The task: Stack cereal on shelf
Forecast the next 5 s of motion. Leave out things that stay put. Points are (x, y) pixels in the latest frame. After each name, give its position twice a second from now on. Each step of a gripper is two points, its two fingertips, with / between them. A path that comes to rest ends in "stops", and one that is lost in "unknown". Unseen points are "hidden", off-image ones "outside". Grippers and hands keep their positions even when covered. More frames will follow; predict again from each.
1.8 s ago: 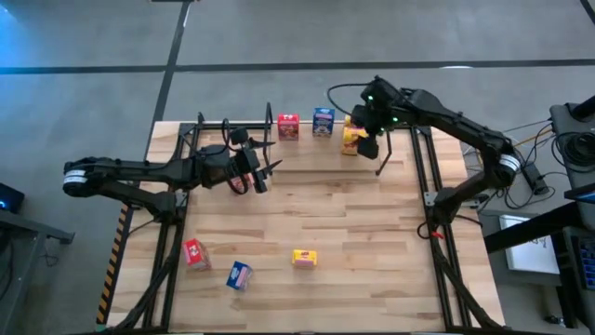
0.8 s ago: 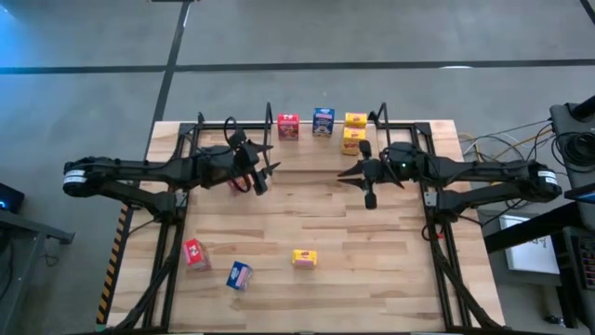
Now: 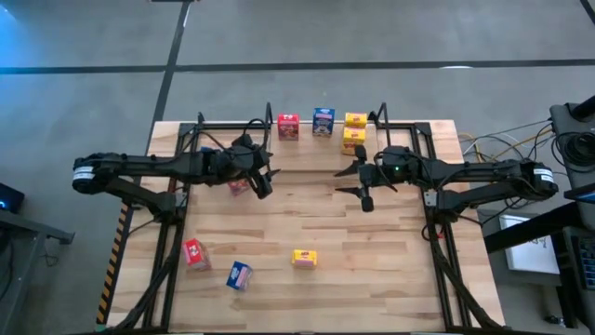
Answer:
robot's left gripper: (273, 155)/(279, 169) (268, 158)/(275, 171) (266, 160)/(273, 172) (259, 164)/(267, 175) (259, 164)/(267, 175) (254, 171)/(263, 180) (246, 184)/(255, 192) (229, 172)/(238, 182) (226, 166)/(235, 176) (227, 168)/(236, 177) (229, 167)/(241, 181)
robot's right gripper: (335, 188)/(334, 177) (341, 181)/(341, 181) (352, 174)/(352, 172) (349, 171)/(352, 158) (349, 164)/(350, 160) (347, 171)/(350, 157) stops

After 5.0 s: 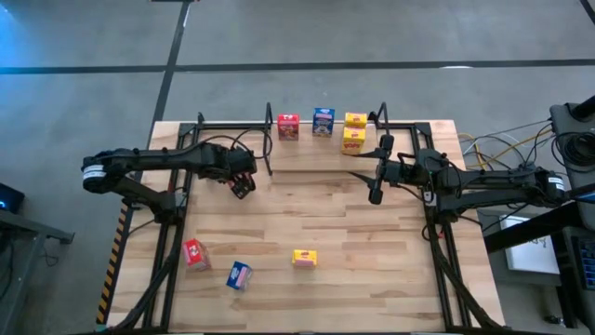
red cereal box: (239, 181) (239, 181) (240, 181) (264, 177) (285, 168) (297, 153) (293, 147) (290, 145) stops
robot's left gripper: (229, 167)/(241, 181) (230, 172)/(240, 182) (232, 174)/(238, 180) (247, 180)/(251, 188) (287, 166)/(288, 176) (297, 144)/(297, 154) (287, 139)/(288, 148) (288, 140)/(289, 149) (286, 138)/(287, 147) (285, 141)/(286, 151) (288, 135)/(289, 147)
robot's right gripper: (348, 170)/(351, 156) (348, 170)/(351, 156) (348, 170)/(351, 156) (348, 171)/(350, 157) (357, 174)/(358, 159) (365, 178)/(366, 165) stops

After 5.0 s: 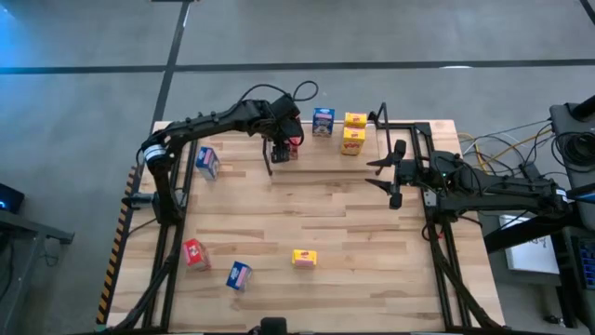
robot's left gripper: (288, 135)/(289, 147) (290, 133)/(291, 146) (288, 128)/(290, 142) (300, 161)/(298, 175) (286, 174)/(286, 189) (254, 163)/(261, 176) (204, 142)/(215, 150) (202, 151)/(214, 157) (196, 151)/(211, 157) (198, 159)/(212, 164) (201, 160)/(210, 163)
robot's right gripper: (365, 178)/(366, 165) (365, 178)/(366, 165) (365, 178)/(366, 165) (364, 177)/(365, 164) (350, 190)/(349, 177) (331, 198)/(331, 186) (329, 199)/(329, 185) (335, 200)/(333, 187) stops

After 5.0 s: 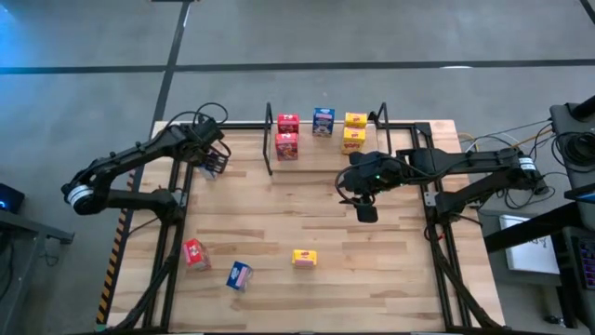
blue cereal box: (208, 164) (212, 162) (251, 146) (290, 147) (319, 152) (325, 146) (326, 143) (326, 142) (324, 140) stops
robot's left gripper: (201, 160)/(210, 163) (210, 153)/(219, 158) (242, 134)/(249, 142) (287, 139)/(291, 151) (320, 145)/(319, 156) (325, 135)/(325, 145) (325, 132)/(326, 142) (325, 133)/(325, 143) (322, 130)/(322, 140) (321, 129)/(321, 142) (317, 125)/(318, 139)
robot's right gripper: (339, 202)/(338, 188) (350, 201)/(349, 187) (353, 200)/(351, 186) (357, 199)/(355, 185) (360, 199)/(358, 185) (360, 200)/(358, 186) (360, 200)/(358, 186) (360, 200)/(358, 187) (360, 200)/(358, 187) (360, 200)/(358, 187) (355, 188)/(356, 175)

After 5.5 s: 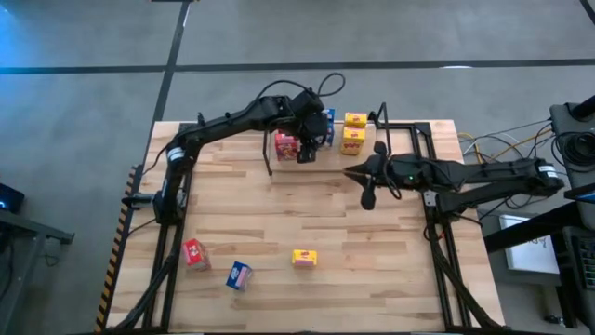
robot's left gripper: (319, 133)/(319, 146) (309, 130)/(311, 141) (292, 123)/(295, 135) (277, 116)/(281, 128) stops
robot's right gripper: (344, 172)/(345, 170) (339, 145)/(339, 145) (328, 124)/(328, 124) (332, 124)/(332, 124) (333, 128)/(333, 128) (334, 130)/(334, 130) (331, 127)/(331, 127) (325, 121)/(325, 120) (319, 123)/(319, 119) (319, 129)/(321, 116) (319, 135)/(320, 120)

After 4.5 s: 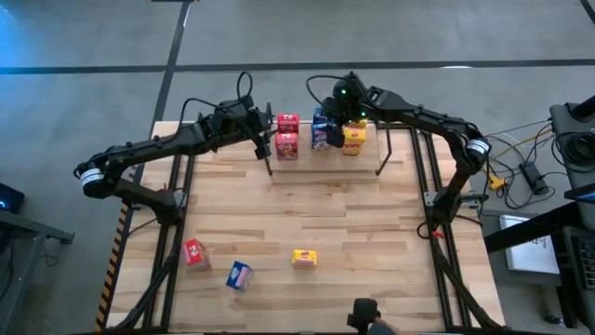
robot's right gripper: (319, 129)/(321, 116) (319, 135)/(320, 120) (319, 137)/(321, 124) (320, 135)/(324, 122) (320, 135)/(324, 125) (322, 137)/(324, 127) (324, 137)/(325, 126) (325, 136)/(325, 126) (326, 133)/(327, 122) (319, 115)/(321, 109) (317, 105)/(317, 105)

